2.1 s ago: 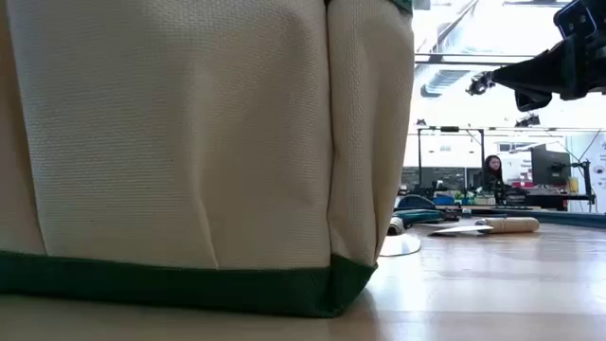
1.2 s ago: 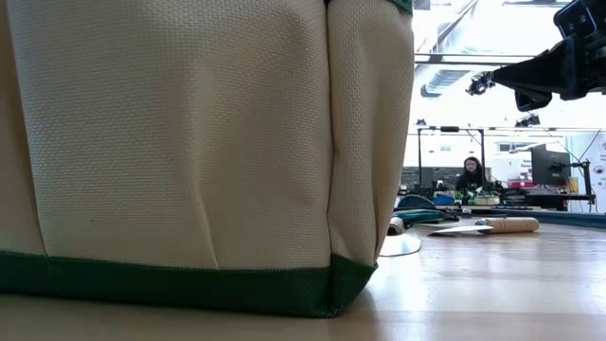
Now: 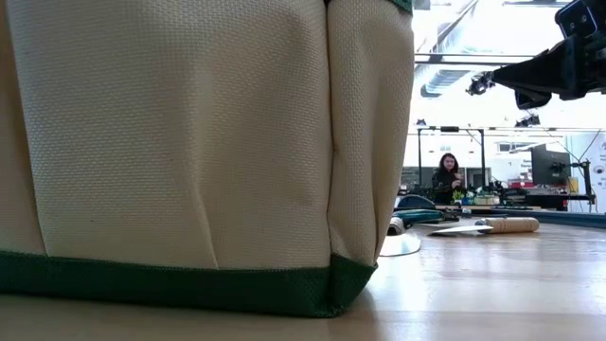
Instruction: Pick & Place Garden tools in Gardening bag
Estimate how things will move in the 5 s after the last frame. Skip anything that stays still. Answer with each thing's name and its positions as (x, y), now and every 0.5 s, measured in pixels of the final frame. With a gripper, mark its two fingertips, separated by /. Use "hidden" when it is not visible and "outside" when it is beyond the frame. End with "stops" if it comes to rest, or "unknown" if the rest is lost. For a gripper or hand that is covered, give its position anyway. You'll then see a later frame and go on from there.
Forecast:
robot's left gripper: (131, 80)/(131, 80) (126, 78)/(126, 78) (139, 84)/(138, 82) (146, 98)/(132, 67) outside outside outside outside outside outside outside
robot's right gripper: (492, 79)/(492, 79) (492, 74)/(492, 74) (492, 73)/(492, 73) (492, 72)/(492, 72) (492, 72)/(492, 72) (492, 72)/(492, 72) (492, 74)/(492, 74) (492, 75)/(492, 75) (492, 75)/(492, 75) (492, 69)/(492, 69) (491, 61)/(491, 61)

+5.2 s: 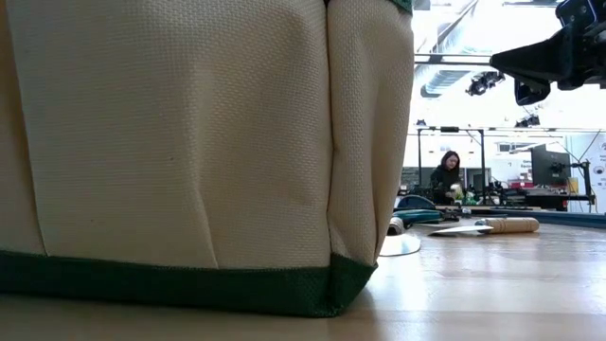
robot's right gripper: (491, 61)/(491, 61) (491, 61)/(491, 61) (491, 61)/(491, 61) (491, 62)/(491, 62) (491, 68)/(491, 68) (492, 85)/(492, 85) (490, 101)/(490, 101) stops

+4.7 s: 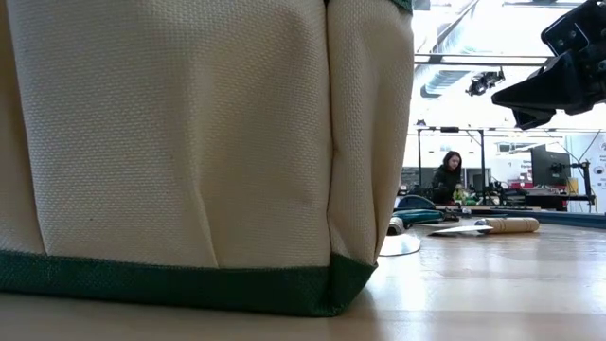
beige and green canvas gardening bag: (194, 133) (204, 136) (246, 142) (248, 126) (248, 121) (246, 122) (248, 131) stops
robot's left gripper: outside (116, 18)/outside (149, 14)/outside (210, 82)/(169, 7) (191, 79)/outside (212, 90)/(188, 25) (224, 51)/outside outside outside outside outside

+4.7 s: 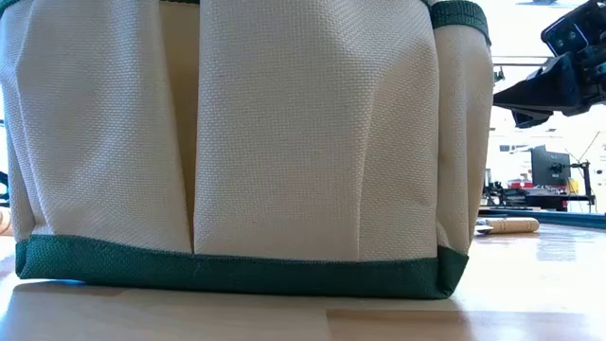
beige and green canvas gardening bag: (248, 134) (248, 134) (249, 134) (252, 134) (257, 134) (259, 134) (261, 136) (273, 143) (289, 150) stops
robot's left gripper: outside outside outside (217, 9)/outside (231, 16)/outside (234, 10)/outside outside outside outside outside outside
robot's right gripper: (491, 99)/(491, 99) (503, 94)/(503, 94) (503, 93)/(503, 93) (503, 93)/(503, 93) (503, 93)/(503, 93) (503, 93)/(503, 93) (503, 94)/(503, 94) (504, 97)/(504, 97) (501, 78)/(501, 78) (495, 41)/(495, 41) (475, 34)/(475, 34)

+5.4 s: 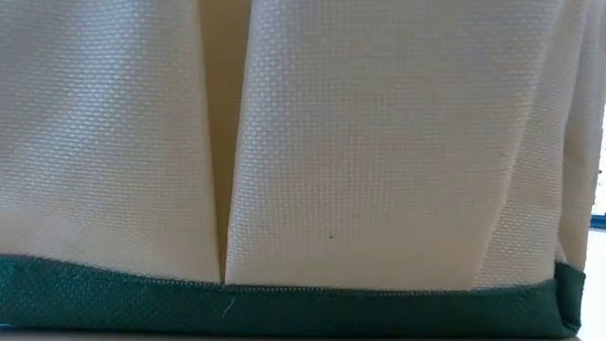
robot's left gripper: outside outside outside outside outside outside (179, 28)/outside outside (206, 6)/outside (211, 21)/outside (214, 34)/(203, 3)
robot's right gripper: (477, 23)/(477, 23) (487, 16)/(487, 16) (480, 19)/(480, 19) (477, 37)/(477, 37) (476, 2)/(476, 2) outside outside (374, 12)/(372, 16) (328, 53)/(330, 59) (301, 119)/(304, 120) (289, 129)/(293, 131)

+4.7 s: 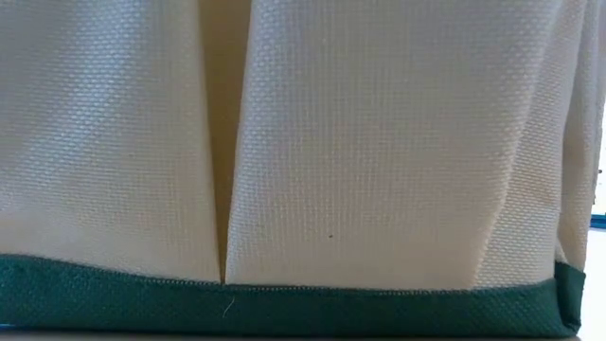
robot's left gripper: (213, 25)/outside (217, 36)/(205, 4) (219, 33)/outside (218, 33)/(206, 0) (218, 36)/(205, 3) (219, 47)/(205, 15) (219, 48)/(206, 14) stops
robot's right gripper: (298, 130)/(300, 130) (286, 139)/(291, 140) (280, 169)/(286, 168) (285, 190)/(291, 182) (288, 200)/(293, 192) (293, 195)/(294, 194) (286, 162)/(287, 161) (314, 63)/(315, 62) outside outside outside

